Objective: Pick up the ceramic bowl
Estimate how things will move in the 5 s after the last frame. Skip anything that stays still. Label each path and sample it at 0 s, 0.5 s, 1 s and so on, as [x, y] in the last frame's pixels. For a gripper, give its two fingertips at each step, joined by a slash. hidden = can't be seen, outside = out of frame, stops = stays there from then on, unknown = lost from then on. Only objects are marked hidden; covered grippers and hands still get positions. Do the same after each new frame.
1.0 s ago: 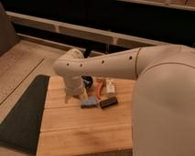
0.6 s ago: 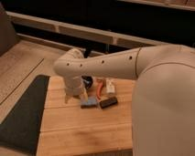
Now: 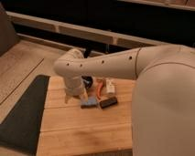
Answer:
robot's right gripper: [68, 103]/[87, 101] [68, 103]/[87, 101] [68, 103]/[87, 101] [71, 99]/[90, 96] [77, 83]/[94, 80] [78, 82]/[95, 78] [80, 77]/[96, 74] [82, 79]/[96, 77] [83, 79]/[97, 77] [82, 82]/[96, 80] [82, 87]/[96, 85]

